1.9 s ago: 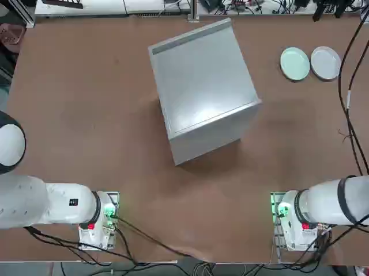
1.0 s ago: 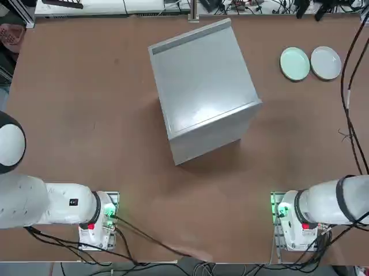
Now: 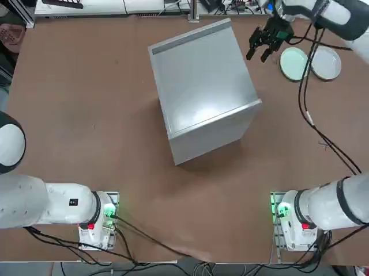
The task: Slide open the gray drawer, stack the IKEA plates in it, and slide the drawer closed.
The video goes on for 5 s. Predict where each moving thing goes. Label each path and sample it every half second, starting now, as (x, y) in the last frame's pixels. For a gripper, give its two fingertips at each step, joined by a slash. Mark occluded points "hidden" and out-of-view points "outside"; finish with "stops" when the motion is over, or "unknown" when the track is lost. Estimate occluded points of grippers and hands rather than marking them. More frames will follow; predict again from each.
gray-fronted wooden drawer: hidden hidden hidden hidden hidden hidden (255, 71) (261, 69) (264, 68) (268, 67) (268, 67)
right gripper: (248, 59)/(263, 62) (245, 63)/(257, 68) (246, 66)/(255, 72) (245, 66)/(253, 74) (246, 68)/(253, 74) (257, 66)/(262, 71) (272, 62)/(276, 66) (285, 57)/(290, 60) (297, 50)/(304, 52) (310, 44)/(319, 44) (310, 51)/(321, 56)

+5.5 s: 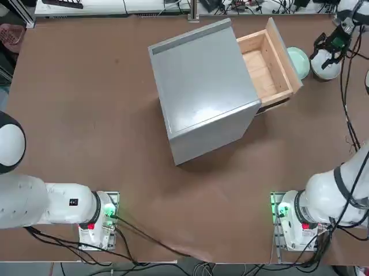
mint green plate: (295, 64) (295, 64) (295, 64) (294, 64) (294, 64) (299, 58) (312, 39) (322, 12) (297, 25) (276, 51) (261, 63)
right gripper: (311, 59)/(323, 68) (306, 72)/(316, 82) (304, 75)/(313, 84) (303, 76)/(307, 82) (302, 76)/(303, 80) (309, 67)/(312, 70) (326, 46)/(329, 49) (337, 20)/(341, 24) (314, 29)/(319, 32) (293, 48)/(299, 49) (276, 58)/(281, 59)

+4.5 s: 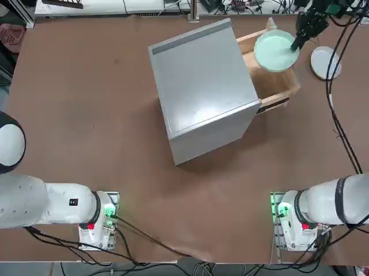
mint green plate: (276, 51) (261, 63) (256, 79) stops
right gripper: (293, 48)/(299, 49) (276, 58)/(281, 59) (271, 62)/(279, 62) (294, 57)/(306, 58) (318, 52)/(332, 54) (339, 52)/(356, 56) (340, 67)/(353, 75) (338, 74)/(349, 83) (335, 74)/(345, 84) (333, 75)/(342, 84) (336, 76)/(339, 80)

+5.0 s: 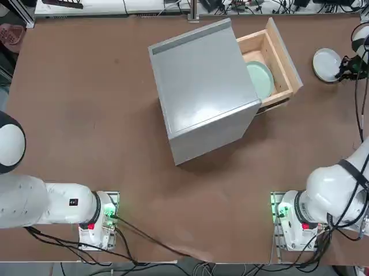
pale gray plate: (328, 65) (328, 63) (331, 52) (333, 26) (315, 22) (293, 50) (276, 63) (261, 73) (258, 78) (256, 79) (255, 80)
right gripper: (336, 76)/(339, 80) (337, 73)/(340, 76) (343, 58)/(347, 61) (347, 32)/(352, 35) (330, 24)/(336, 25) (310, 44)/(315, 44) (291, 57)/(297, 57) (277, 66)/(283, 65) (275, 64)/(284, 63) (278, 52)/(295, 51) (282, 52)/(297, 51)

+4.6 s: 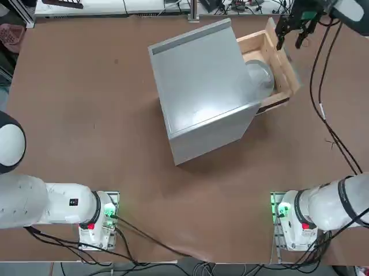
gray-fronted wooden drawer: (268, 67) (268, 67) (268, 67) (268, 67) (259, 69) (250, 72) (240, 75) hidden hidden hidden hidden
pale gray plate: (255, 80) (255, 80) (255, 80) (255, 80) (246, 83) (240, 85) hidden hidden hidden hidden hidden
right gripper: (278, 49)/(298, 48) (283, 53)/(297, 53) (288, 57)/(297, 57) (293, 61)/(296, 62) (281, 62)/(284, 63) (268, 64)/(271, 66) (256, 70)/(258, 72) (248, 72)/(251, 75) (249, 70)/(252, 72) (274, 40)/(283, 42) (291, 28)/(304, 29)

